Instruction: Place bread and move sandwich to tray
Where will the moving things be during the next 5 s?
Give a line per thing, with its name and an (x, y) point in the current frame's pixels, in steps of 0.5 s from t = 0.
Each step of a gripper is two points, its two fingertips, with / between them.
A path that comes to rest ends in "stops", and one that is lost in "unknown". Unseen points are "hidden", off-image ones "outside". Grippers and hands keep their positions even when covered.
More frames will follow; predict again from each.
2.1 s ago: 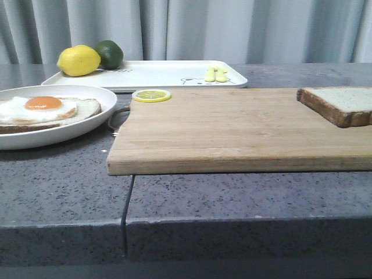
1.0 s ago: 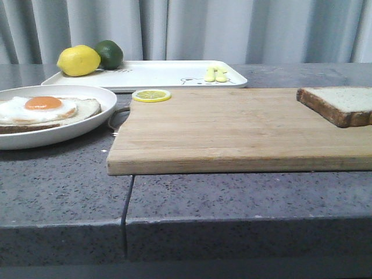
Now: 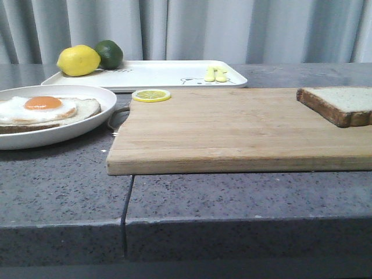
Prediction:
plain bread slice: (346, 106) (346, 106) (346, 106) (346, 106) (346, 106) (342, 93) (317, 35) (206, 1) (121, 11) (44, 38) (38, 77)
robot's right gripper: outside outside outside outside outside outside outside outside outside (92, 7)/(100, 18) (79, 52)/(87, 61)

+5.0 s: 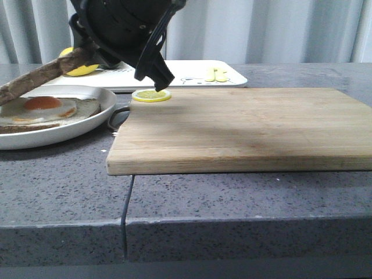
plain bread slice: (38, 77) (36, 91) (36, 92) stops
robot's right gripper: (79, 52)/(87, 61) (78, 75)/(86, 83) (66, 67)/(88, 89) (80, 34)/(105, 61) outside outside outside outside outside stops

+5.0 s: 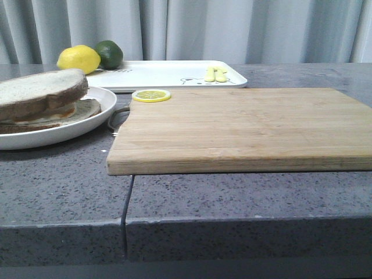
plain bread slice: (35, 94) (35, 94) (35, 94) (35, 94) (35, 94) (35, 94) (35, 94) (33, 94) (27, 95) (25, 93) (20, 71)
round white plate: (36, 117) (36, 117) (36, 117) (36, 117) (36, 117) (36, 117) (36, 117) (34, 118) (28, 119) (26, 119) (22, 99)
fried egg: (37, 110) (37, 110) (37, 110) (37, 110) (37, 110) (37, 110) (37, 110) (34, 111) (28, 113) (25, 113) (20, 92)
sandwich base bread slice: (42, 117) (42, 117) (42, 117) (42, 117) (42, 117) (42, 117) (42, 117) (40, 118) (34, 119) (32, 120) (27, 100)

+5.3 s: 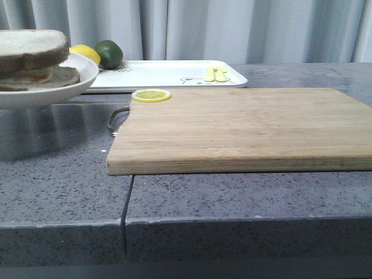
plain bread slice: (16, 51) (30, 16) (80, 24) (105, 32) (127, 38) (138, 45) (139, 54) (137, 56) (136, 58) stops
round white plate: (19, 80) (34, 42) (87, 44) (112, 49) (134, 53) (145, 59) (145, 68) (144, 69) (142, 70) stops
fried egg: (16, 72) (33, 35) (85, 38) (110, 44) (131, 48) (142, 55) (143, 64) (142, 65) (140, 67) stops
sandwich base bread slice: (23, 80) (40, 41) (91, 43) (115, 48) (136, 52) (146, 59) (146, 68) (145, 69) (143, 70) stops
robot's left gripper: outside outside (35, 42)/(36, 41) (76, 54)/(77, 54) (104, 61)/(104, 61) (108, 68)/(109, 68) (108, 73)/(109, 72) (107, 74)/(107, 74) (105, 76)/(106, 75) stops

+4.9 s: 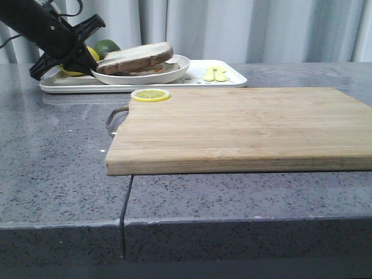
robot's left gripper: (104, 77)/(104, 76) (100, 77)/(108, 71) (97, 79)/(107, 70) (91, 78)/(101, 69) (94, 47)/(104, 37) outside outside outside outside outside outside

